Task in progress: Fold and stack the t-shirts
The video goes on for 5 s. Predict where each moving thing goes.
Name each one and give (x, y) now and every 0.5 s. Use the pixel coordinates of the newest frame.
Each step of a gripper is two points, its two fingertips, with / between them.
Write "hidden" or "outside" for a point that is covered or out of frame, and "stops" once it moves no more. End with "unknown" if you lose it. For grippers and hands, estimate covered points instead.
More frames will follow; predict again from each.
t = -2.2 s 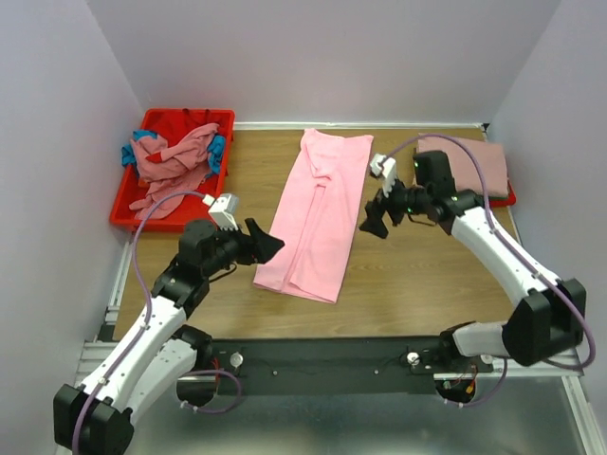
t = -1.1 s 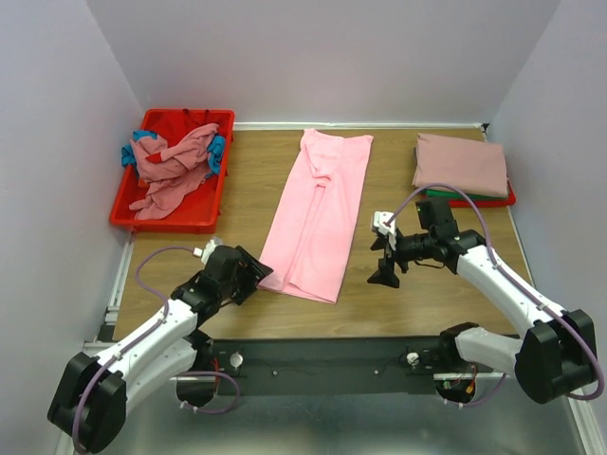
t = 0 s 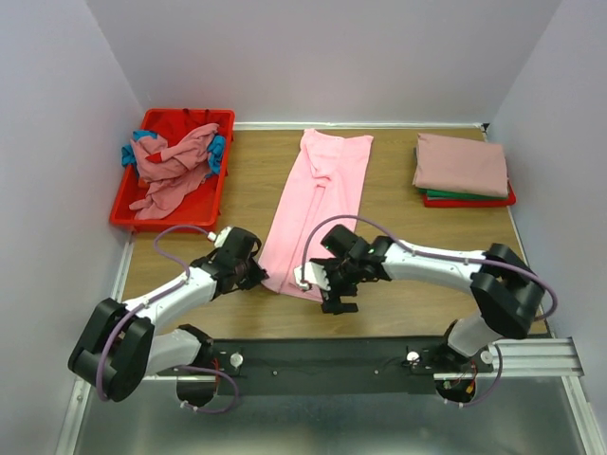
light pink t-shirt: (318, 218) (318, 218) (318, 218) (318, 218) (318, 218) (320, 217) (321, 215) (325, 214) (329, 212) (330, 205) (331, 196)
robot's left gripper: (264, 277)/(266, 276) (268, 274)/(269, 274) (262, 290)/(270, 284) (259, 295)/(269, 287) (258, 291)/(268, 284) (268, 280)/(268, 280) (268, 281)/(268, 281) (271, 286)/(271, 286) (284, 260)/(284, 260) (305, 207)/(305, 207) (301, 198)/(301, 198)
robot's right gripper: (334, 311)/(326, 281) (326, 308)/(321, 277) (325, 307)/(321, 277) (326, 307)/(322, 277) (327, 308)/(323, 277) (328, 309)/(323, 279) (325, 300)/(323, 283) (324, 301)/(324, 301) (332, 274)/(332, 274) (351, 223)/(351, 223) (354, 204)/(354, 204)

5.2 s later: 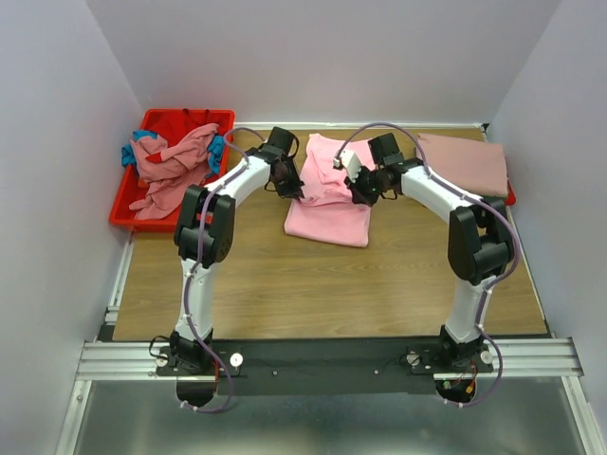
light pink t-shirt: (332, 192) (335, 188) (337, 185) (336, 181) (336, 174) (337, 171) (339, 168) stops
robot's left gripper: (301, 197)/(301, 197) (307, 187)/(307, 187) (309, 183)/(309, 183) (310, 174)/(310, 174) (312, 166)/(312, 166) (314, 160)/(314, 160) (314, 158)/(314, 158) (316, 154)/(316, 154) (298, 153)/(312, 135) (262, 124)/(286, 116) (226, 185)/(250, 182)
robot's right gripper: (354, 201)/(354, 201) (356, 192)/(356, 192) (359, 187)/(359, 187) (359, 180)/(359, 180) (360, 172)/(360, 172) (362, 163)/(362, 163) (363, 159)/(363, 159) (363, 161)/(363, 161) (362, 145)/(375, 136) (354, 188)/(367, 168) (336, 217)/(343, 195)

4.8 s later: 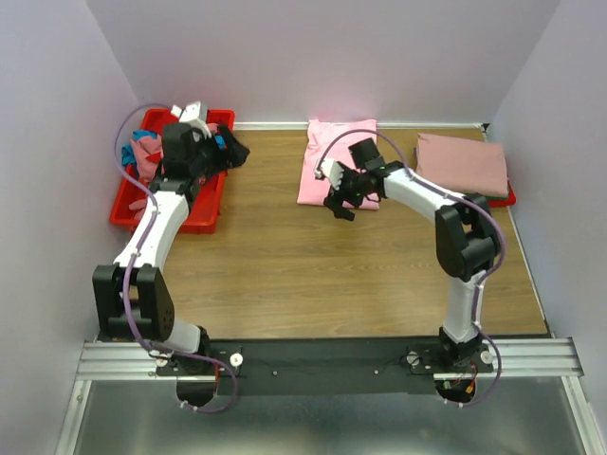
light pink t-shirt: (340, 166) (341, 170) (350, 210) (358, 257) stops
robot's left gripper: (225, 156)/(248, 150) (220, 187)/(244, 187) (260, 235)/(277, 236) (298, 249)/(315, 251) (302, 252)/(320, 255) (308, 252)/(324, 255) (309, 253)/(324, 256) (315, 254)/(326, 256) (314, 248)/(325, 250) (313, 252)/(322, 254) (317, 249)/(324, 251)
robot's right gripper: (336, 216)/(344, 191) (340, 204)/(341, 201) (364, 285)/(363, 268) (394, 225)/(411, 211) (388, 233)/(400, 227) (387, 235)/(398, 229) stops

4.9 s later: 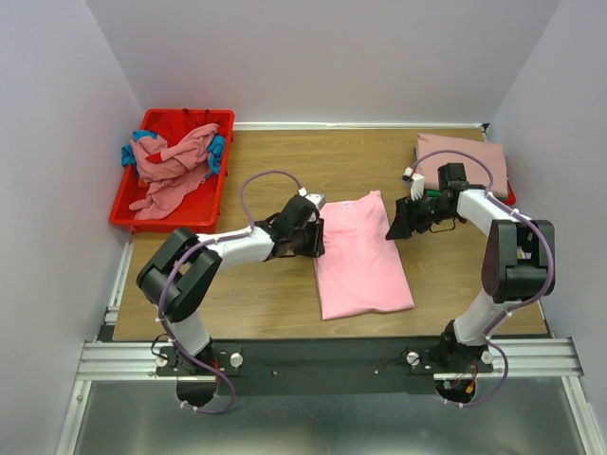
robot's left gripper: (316, 250)/(324, 251) (318, 250)/(326, 252) (326, 252)/(326, 252) (324, 250)/(332, 253) (322, 228)/(333, 232) (320, 228)/(331, 234) (321, 228)/(336, 243) (324, 236)/(333, 246) (325, 241)/(333, 249) (331, 246)/(331, 246) (332, 240)/(332, 240)

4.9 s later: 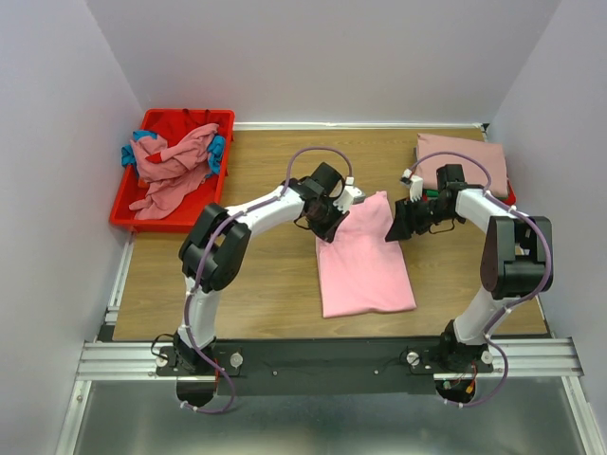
robot's right gripper: (386, 238)/(397, 234) (386, 236)/(396, 232) (387, 239)/(393, 237) (384, 244)/(390, 242) (387, 246)/(387, 246) (390, 241)/(390, 241) (391, 248)/(393, 247) (389, 244)/(396, 230) (379, 255)/(381, 241) (379, 259)/(380, 247) (379, 256)/(381, 246)

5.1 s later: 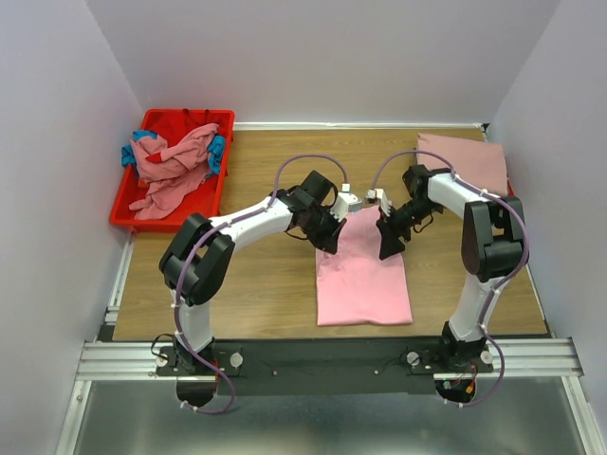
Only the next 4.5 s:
light pink t-shirt: (361, 266) (361, 266) (360, 267) (362, 268) (363, 269) (365, 269) (366, 269) (363, 271) (360, 267) (356, 241)
robot's left gripper: (336, 252)/(336, 252) (336, 252)/(336, 252) (336, 252)/(336, 252) (333, 258)/(333, 258) (342, 276)/(342, 276) (347, 299)/(347, 299) (352, 298)/(352, 298) (338, 261)/(338, 261) (330, 252)/(330, 252) (328, 229)/(328, 229)
robot's right gripper: (379, 258)/(381, 247) (378, 261)/(380, 252) (380, 260)/(380, 260) (384, 253)/(384, 253) (388, 269)/(388, 269) (394, 272)/(394, 272) (395, 271)/(395, 271) (388, 262)/(388, 262) (383, 258)/(383, 258) (376, 236)/(376, 236)

